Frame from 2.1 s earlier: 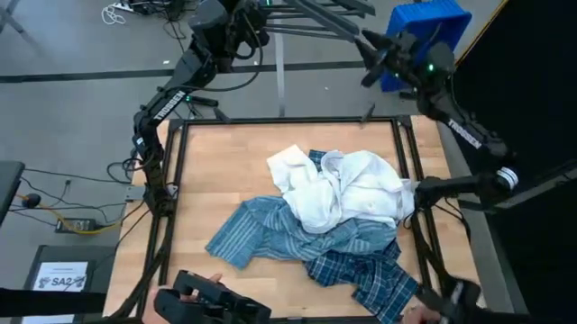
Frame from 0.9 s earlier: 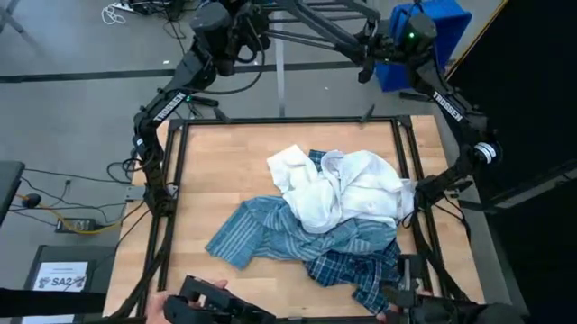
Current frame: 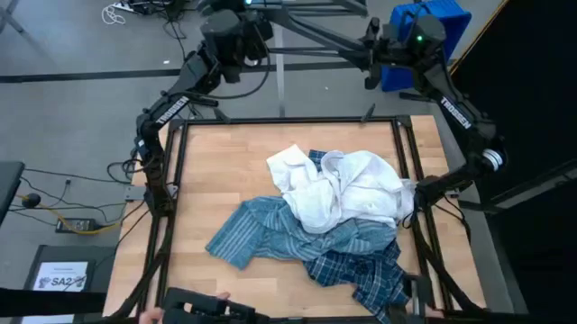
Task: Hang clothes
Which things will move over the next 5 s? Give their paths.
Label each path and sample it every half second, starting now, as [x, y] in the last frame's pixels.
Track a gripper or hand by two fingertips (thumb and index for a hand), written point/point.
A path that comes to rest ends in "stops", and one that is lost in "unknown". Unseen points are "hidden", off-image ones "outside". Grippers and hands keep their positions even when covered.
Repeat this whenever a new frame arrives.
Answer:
grey clothes hanger: [290, 34] [292, 38] [294, 41] [288, 14] [296, 18] [296, 23] [297, 25] [298, 26] [298, 26] [297, 22] [295, 18]
left gripper: [251, 11]/[261, 14] [252, 15]/[261, 19] [246, 19]/[252, 22] [231, 5]/[236, 6] [231, 6]/[236, 8] [252, 38]/[266, 35] [259, 38]/[274, 37] [262, 39]/[277, 39] [262, 37]/[275, 41] [260, 28]/[272, 36] [254, 20]/[266, 26]
right gripper: [339, 55]/[341, 51] [341, 58]/[343, 53] [335, 61]/[338, 58] [343, 34]/[345, 30] [348, 28]/[351, 24] [347, 29]/[350, 25] [347, 29]/[350, 26] [347, 30]/[350, 26] [348, 29]/[351, 26] [350, 27]/[353, 24] [352, 25]/[355, 21]
hand on the left: [228, 294]/[162, 312] [218, 310]/[171, 322] outside [214, 314]/[194, 322] outside outside [216, 307]/[206, 297] [218, 308]/[207, 299] [222, 306]/[209, 298] [221, 288]/[206, 284] [212, 288]/[188, 288]
hand on the right: [393, 321]/[410, 310] [401, 322]/[414, 313] outside [400, 319]/[426, 319] stops

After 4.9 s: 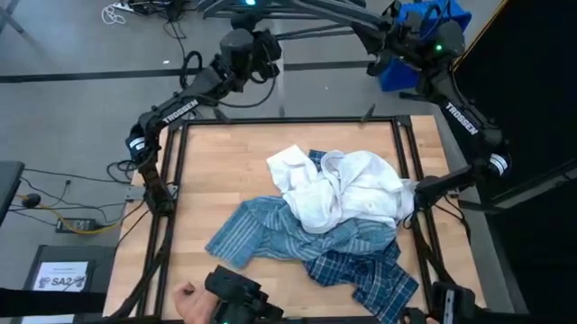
grey clothes hanger: [288, 6] [309, 15] [305, 68] [324, 118] [332, 139] stops
grey clothes hanger: [296, 19] [292, 13] [290, 11] [290, 11] [291, 10] [292, 8] [292, 10] [270, 5] [271, 8] [287, 12] [281, 9]
left gripper: [256, 22]/[268, 29] [248, 11]/[259, 16] [244, 7]/[254, 11] [244, 7]/[254, 11] [243, 6]/[253, 10] [243, 5]/[252, 8] [243, 7]/[251, 10] [241, 10]/[246, 12] [236, 13]/[243, 15] [232, 20]/[244, 24] [240, 51]/[255, 55]
right gripper: [352, 25]/[354, 22] [354, 23]/[357, 19] [355, 22]/[358, 18] [355, 22]/[357, 18] [353, 20]/[356, 16] [351, 16]/[354, 12] [347, 20]/[351, 15] [350, 27]/[356, 19] [350, 44]/[356, 35] [342, 63]/[347, 54] [335, 91]/[340, 82]
hand on the left: [209, 290]/[191, 286] [222, 282]/[175, 295] [226, 279]/[167, 298] [220, 278]/[160, 301] [215, 277]/[154, 303] [209, 277]/[147, 305] [213, 282]/[155, 303] [187, 294]/[156, 305] [177, 300]/[153, 307] outside outside
hand on the right: [404, 319]/[432, 320] [402, 318]/[418, 308] [401, 318]/[413, 304] [400, 318]/[412, 304] [399, 314]/[413, 298] [398, 308]/[416, 289] [394, 304]/[415, 283] [398, 305]/[418, 285] [400, 308]/[419, 290] [396, 314]/[417, 295] outside

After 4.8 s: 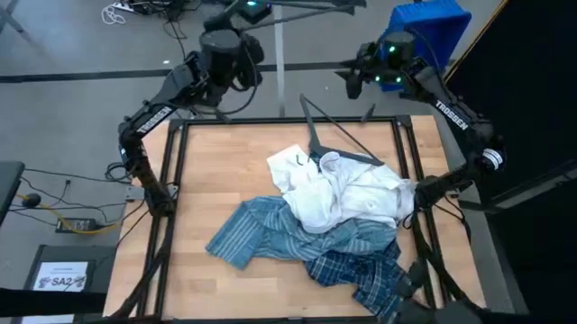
grey clothes hanger: [332, 139] [332, 142] [332, 145] [332, 149] [332, 152] [332, 152] [332, 152] [332, 151] [329, 137] [322, 124] [322, 108]
white shirt: [340, 187] [342, 198] [343, 209] [345, 218] stops
blue striped shirt: [290, 231] [292, 240] [293, 249] [295, 262] [296, 272] stops
dark blue plaid shirt: [361, 261] [362, 269] [363, 278] [365, 287] [366, 293] stops
left gripper: [232, 27]/[247, 32] [253, 86]/[266, 88] [274, 145]/[284, 143] [287, 181]/[297, 177] [289, 184]/[299, 178] [289, 184]/[299, 178] [289, 184]/[299, 178] [307, 169]/[314, 157] [319, 159]/[319, 146] [297, 134]/[293, 123] [281, 131]/[279, 121]
right gripper: [334, 73]/[340, 63] [336, 119]/[340, 110] [338, 165]/[341, 157] [337, 188]/[339, 180] [337, 177]/[341, 168] [344, 173]/[349, 164] [348, 175]/[351, 170] [348, 175]/[351, 170] [339, 162]/[342, 158] [333, 155]/[336, 151] [330, 146]/[332, 142]

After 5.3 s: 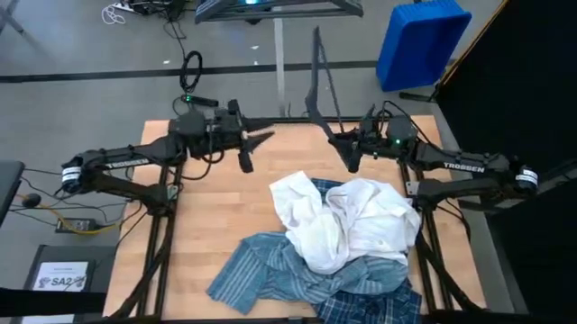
grey clothes hanger: [324, 99] [327, 94] [317, 101] [307, 116] [319, 129] [307, 124] [292, 118] [277, 111] [276, 113] [280, 117] [282, 117]
left gripper: [275, 132]/[274, 122] [302, 143]/[296, 129] [313, 141]/[302, 129] [314, 145]/[309, 138] [309, 150]/[307, 146] [292, 143]/[290, 139] [274, 135]/[271, 131] [256, 127]/[253, 122] [256, 128]/[253, 123] [259, 131]/[256, 126] [260, 131]/[257, 127]
right gripper: [328, 141]/[331, 137] [326, 139]/[329, 135] [317, 148]/[320, 142] [305, 158]/[308, 153] [302, 176]/[304, 164] [318, 150]/[320, 136] [336, 119]/[338, 105] [355, 89]/[356, 74] [338, 93]/[338, 79] [329, 100]/[329, 88] [331, 106]/[330, 94]

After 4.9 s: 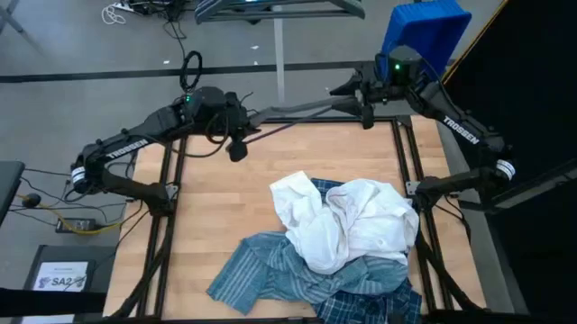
grey clothes hanger: [281, 117] [285, 115] [294, 97] [295, 84] [294, 79] [290, 76] [291, 76] [292, 76] [288, 78] [282, 53] [284, 34]
left gripper: [261, 131]/[257, 127] [260, 131]/[256, 124] [242, 103]/[231, 92] [262, 118]/[256, 105] [272, 119]/[267, 106] [272, 104]/[265, 97] [278, 104]/[270, 103] [277, 104]/[270, 93] [265, 88]/[258, 84] [244, 61]/[239, 62] [241, 39]/[235, 38]
right gripper: [331, 106]/[329, 93] [333, 108]/[336, 102] [335, 94]/[337, 89] [340, 84]/[342, 80] [340, 83]/[341, 79] [337, 84]/[339, 80] [336, 83]/[338, 79] [336, 82]/[338, 78] [333, 86]/[334, 83] [336, 69]/[339, 66] [336, 43]/[339, 40]
hand on the left: outside outside outside outside outside outside outside outside outside [216, 319]/[207, 322] [210, 295]/[181, 306]

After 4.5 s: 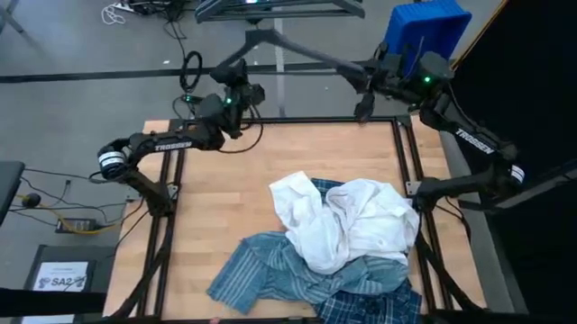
grey clothes hanger: [282, 53] [284, 34] [286, 14] [287, 6] stops
left gripper: [244, 61]/[239, 62] [241, 39]/[235, 38] [238, 16]/[231, 15] [238, 8]/[227, 5] [241, 10]/[223, 5] [234, 29]/[217, 18] [227, 60]/[214, 46] [226, 124]/[222, 120] [228, 148]/[226, 146] [229, 154]/[227, 152] [227, 152]/[226, 150]
right gripper: [336, 69]/[339, 66] [336, 43]/[339, 40] [336, 18]/[340, 14] [341, 10]/[346, 3] [349, 14]/[357, 3] [355, 29]/[362, 19] [361, 57]/[366, 49] [367, 122]/[368, 118] [369, 146]/[369, 143] stops
hand on the left: [216, 319]/[207, 322] [210, 295]/[181, 306] [203, 271]/[155, 289] [203, 261]/[144, 285] [207, 259]/[144, 288] outside outside outside outside outside outside
hand on the right: outside outside [377, 293]/[397, 279] [383, 296]/[404, 273] [393, 299]/[418, 264] [405, 307]/[430, 286] [415, 315]/[440, 310] outside outside outside outside

